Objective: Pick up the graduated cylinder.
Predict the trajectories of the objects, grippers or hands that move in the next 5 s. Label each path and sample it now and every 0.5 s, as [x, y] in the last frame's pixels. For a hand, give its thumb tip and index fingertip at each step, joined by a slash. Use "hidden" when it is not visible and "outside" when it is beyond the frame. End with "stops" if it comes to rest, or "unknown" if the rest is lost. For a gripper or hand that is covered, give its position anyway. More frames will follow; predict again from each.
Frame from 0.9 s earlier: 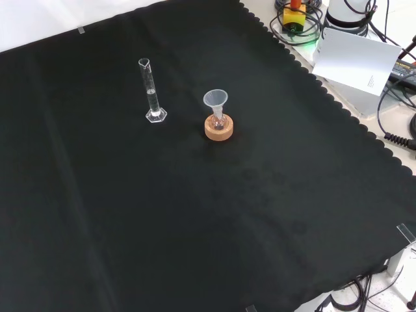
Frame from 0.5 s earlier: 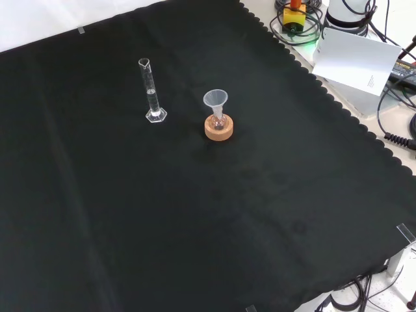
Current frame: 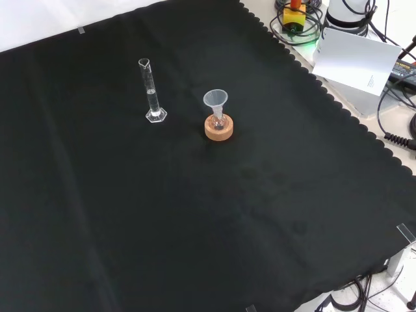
five-fingered robot hand: outside outside outside [166, 5]/[124, 1] outside outside [148, 14]/[109, 9] [154, 53]/[114, 48] [155, 59]/[115, 54] [159, 67]/[119, 62] [161, 74]/[123, 70]

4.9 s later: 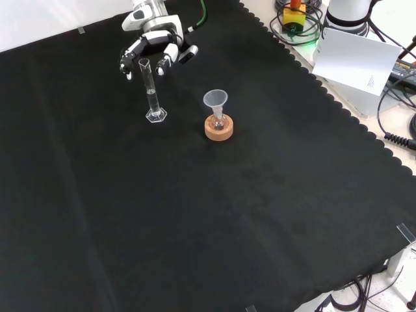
clear graduated cylinder: [151, 93] [151, 93] [151, 93] [151, 93] [151, 93] [151, 93] [151, 93] [150, 93] [149, 92] [149, 86] [148, 74]
five-fingered robot hand: [161, 73]/[122, 68] [162, 79]/[125, 76] [163, 85]/[128, 82] [164, 89]/[129, 87] [163, 91]/[130, 89] [162, 92]/[131, 90] [161, 92]/[132, 92] [159, 93]/[136, 93] [156, 93]/[139, 93] [156, 89]/[140, 90] [155, 77]/[140, 80]

